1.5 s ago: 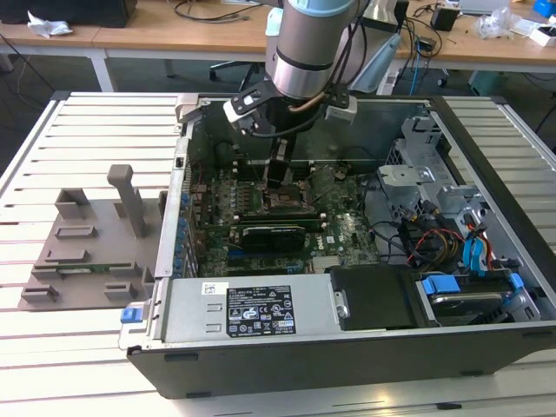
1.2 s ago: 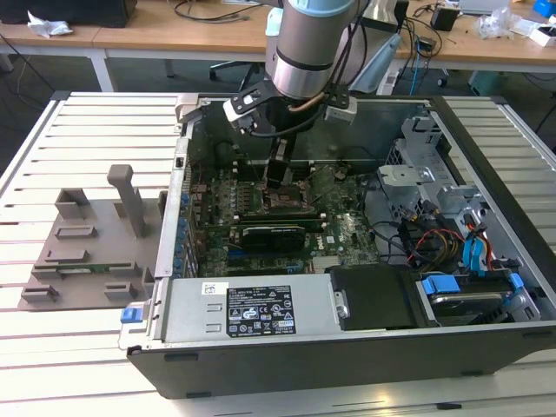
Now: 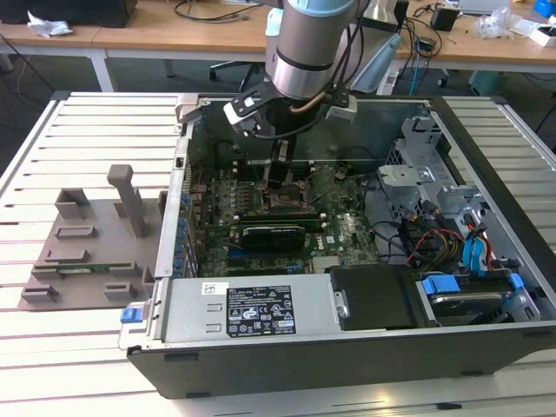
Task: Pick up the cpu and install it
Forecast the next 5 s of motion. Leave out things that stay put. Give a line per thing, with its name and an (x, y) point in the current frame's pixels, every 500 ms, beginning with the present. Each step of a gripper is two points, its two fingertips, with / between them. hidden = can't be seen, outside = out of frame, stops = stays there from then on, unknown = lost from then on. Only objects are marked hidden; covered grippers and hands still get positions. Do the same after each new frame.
square silver CPU: (274, 179) (274, 181) (275, 183) (275, 184) (275, 185) (276, 188) (277, 190) (278, 193) (280, 194) stops
gripper: (274, 189)/(277, 171) (276, 191)/(275, 173) (278, 195)/(275, 178) (278, 195)/(275, 178) (278, 196)/(275, 178) (279, 198)/(276, 181) (279, 202)/(276, 184) (279, 204)/(276, 187) stops

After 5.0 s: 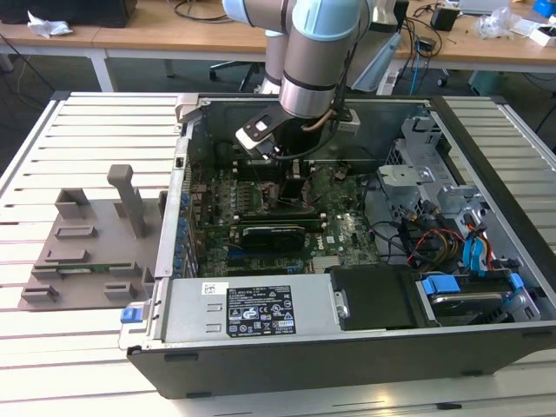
gripper: (282, 206)/(280, 189) (283, 207)/(281, 190) (283, 207)/(281, 190) (283, 208)/(281, 188) (284, 209)/(281, 189) (284, 205)/(281, 185) (284, 201)/(281, 185) (283, 187)/(283, 182) (284, 173)/(284, 173) (285, 169)/(285, 169) (293, 169)/(293, 169)

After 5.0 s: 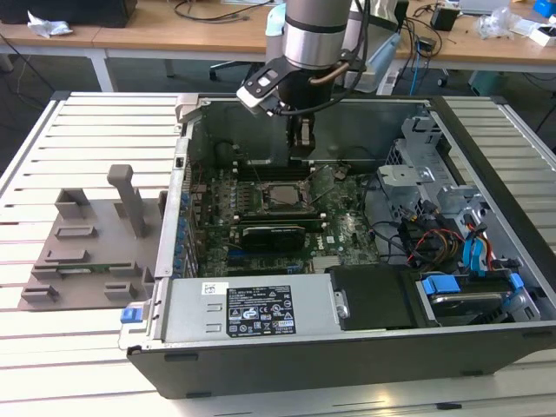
gripper: (293, 169)/(293, 169) (296, 169)/(296, 169) (297, 169)/(297, 169) (298, 169)/(298, 169) (304, 169)/(304, 169) (314, 168)/(314, 168) (324, 167)/(324, 167) (332, 166)/(332, 166) (339, 168)/(339, 168) (341, 172)/(340, 172) (340, 175)/(339, 175)

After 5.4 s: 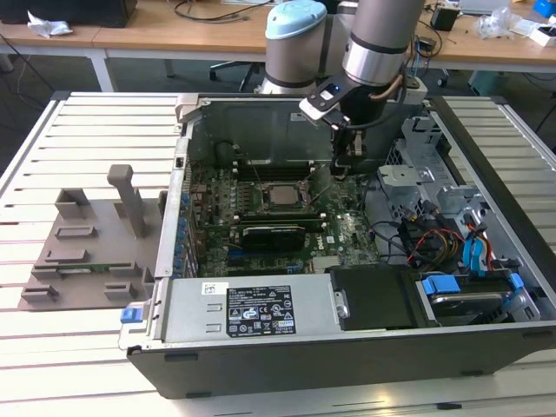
metal CPU socket retention bracket: (318, 182) (313, 181) (308, 180) (303, 181) (299, 182) (295, 182) (290, 183) (289, 186) (288, 188) (286, 191) (285, 193)
gripper: (335, 175)/(335, 175) (327, 175)/(327, 175) (323, 175)/(323, 175) (319, 175)/(319, 175) (314, 175)/(314, 175) (307, 176)/(307, 175) (300, 176)/(300, 176) (293, 180)/(293, 180) (285, 184)/(285, 184) (278, 189)/(278, 189) (274, 194)/(274, 193)

